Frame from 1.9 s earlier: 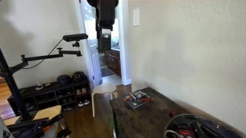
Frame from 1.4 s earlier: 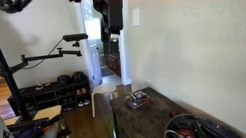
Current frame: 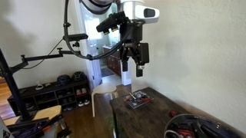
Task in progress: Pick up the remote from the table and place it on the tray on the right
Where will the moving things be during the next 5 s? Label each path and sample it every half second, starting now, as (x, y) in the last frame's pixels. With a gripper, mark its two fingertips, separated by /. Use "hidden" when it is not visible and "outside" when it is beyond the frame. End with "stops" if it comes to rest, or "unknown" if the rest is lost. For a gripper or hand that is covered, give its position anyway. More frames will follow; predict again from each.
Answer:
gripper: (140, 76)/(126, 72) (149, 80)/(134, 76) (158, 86)/(141, 81) (159, 88)/(143, 83) (160, 89)/(144, 84) (165, 91)/(146, 87) (170, 94)/(151, 92) (174, 97)/(155, 95) (174, 97)/(155, 95) (179, 103)/(160, 102) (184, 106)/(164, 106)

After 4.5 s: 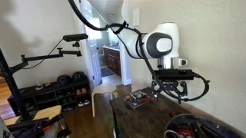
black remote with red end: (179, 117) (179, 117) (179, 117) (179, 117) (179, 117) (179, 117) (179, 117) (179, 117) (182, 115) (189, 113) (196, 110)
gripper: (179, 103)/(159, 102) (183, 105)/(164, 106) (183, 107)/(166, 110) (182, 108)/(166, 112) (185, 111)/(169, 116) (185, 113)/(171, 118) (183, 116)/(174, 119) (181, 116)/(174, 118) (180, 111)/(174, 114) (181, 105)/(175, 107) (193, 101)/(185, 104)

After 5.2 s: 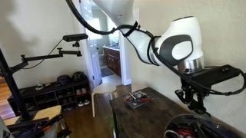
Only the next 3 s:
black remote with red end: (199, 109) (203, 122) (202, 130) (200, 129) stops
gripper: (200, 106)/(192, 109) (206, 118)/(196, 120) (204, 129)/(193, 130) (212, 128)/(191, 130) (214, 119)/(186, 118) (203, 110)/(176, 105) unknown

